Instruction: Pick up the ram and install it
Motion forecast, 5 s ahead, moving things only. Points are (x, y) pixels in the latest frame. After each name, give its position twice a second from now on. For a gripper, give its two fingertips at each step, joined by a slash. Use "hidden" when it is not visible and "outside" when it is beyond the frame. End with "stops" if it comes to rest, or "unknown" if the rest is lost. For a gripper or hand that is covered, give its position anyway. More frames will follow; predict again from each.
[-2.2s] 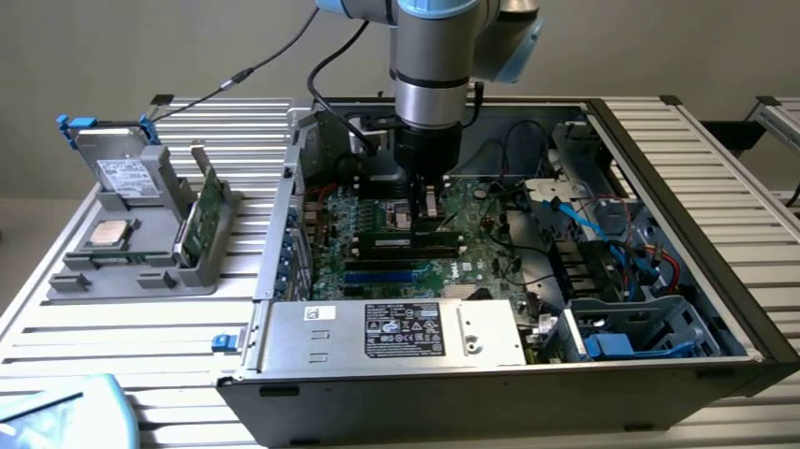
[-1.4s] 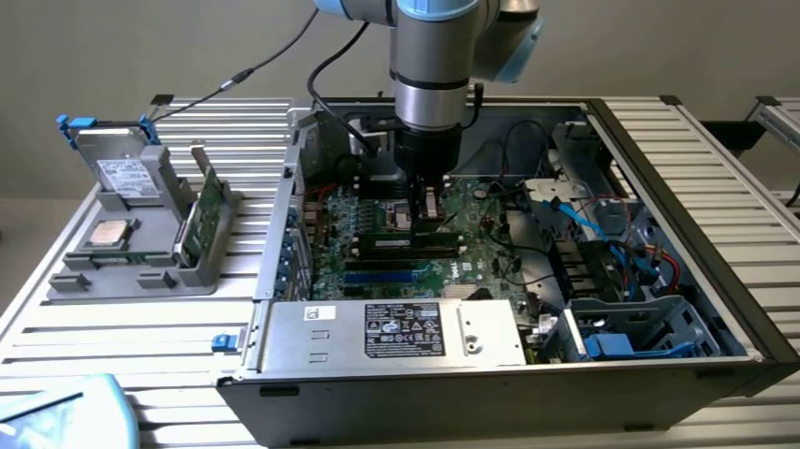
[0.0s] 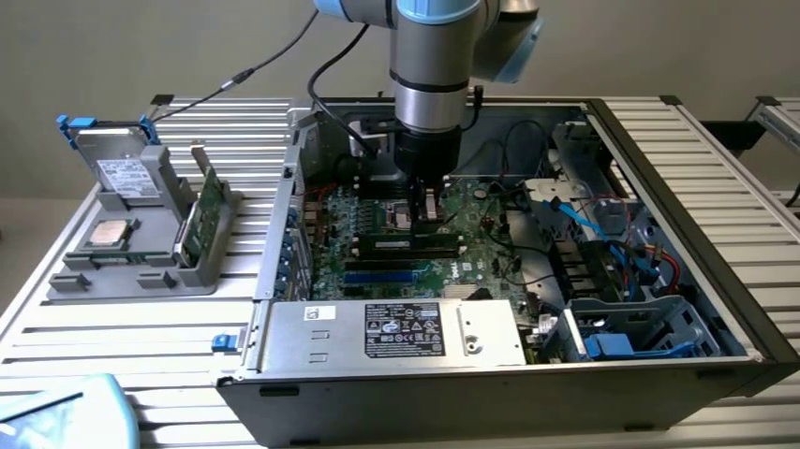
gripper: (417, 242)/(418, 244) (417, 242)/(418, 244) (418, 243)/(418, 245) (418, 243)/(418, 245) (418, 243)/(418, 245) (417, 241)/(419, 247) (416, 236)/(420, 251) (416, 230)/(420, 248) (413, 226)/(417, 243) (413, 229)/(415, 240) (414, 234)/(414, 234)

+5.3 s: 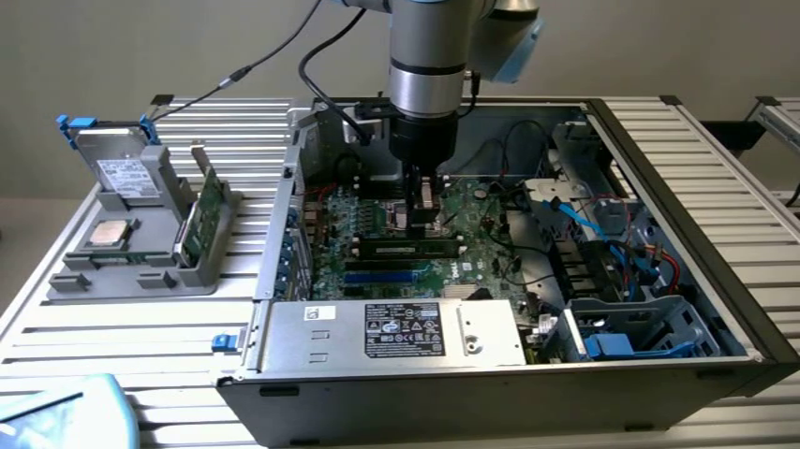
gripper: (414, 234)/(414, 234) (414, 234)/(414, 234) (414, 234)/(414, 234) (417, 234)/(417, 234) (430, 234)/(430, 234) (434, 234)/(434, 234) (433, 237)/(434, 237) (433, 240)/(433, 240) (433, 239)/(433, 240) (431, 232)/(431, 232) (420, 232)/(420, 232)

